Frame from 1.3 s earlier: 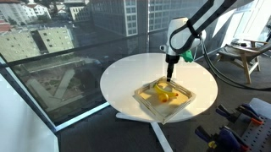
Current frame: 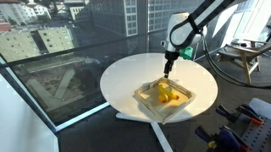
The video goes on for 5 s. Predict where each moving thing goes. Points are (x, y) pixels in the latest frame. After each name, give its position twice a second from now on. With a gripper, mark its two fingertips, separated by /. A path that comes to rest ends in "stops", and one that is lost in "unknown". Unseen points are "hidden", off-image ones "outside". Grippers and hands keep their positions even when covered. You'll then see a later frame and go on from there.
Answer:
gripper: (170, 71)/(166, 77) (170, 68)/(165, 74) (171, 65)/(165, 70) (174, 61)/(167, 66) (178, 59)/(170, 64) (183, 56)/(174, 62) (184, 56)/(176, 62) (184, 56)/(176, 62) (184, 56)/(176, 62) (183, 56)/(175, 61) (184, 54)/(175, 59)

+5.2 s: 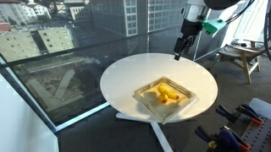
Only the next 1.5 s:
gripper: (186, 54)/(177, 60) (191, 56)/(183, 62) (195, 57)/(187, 62) (195, 57)/(187, 63)

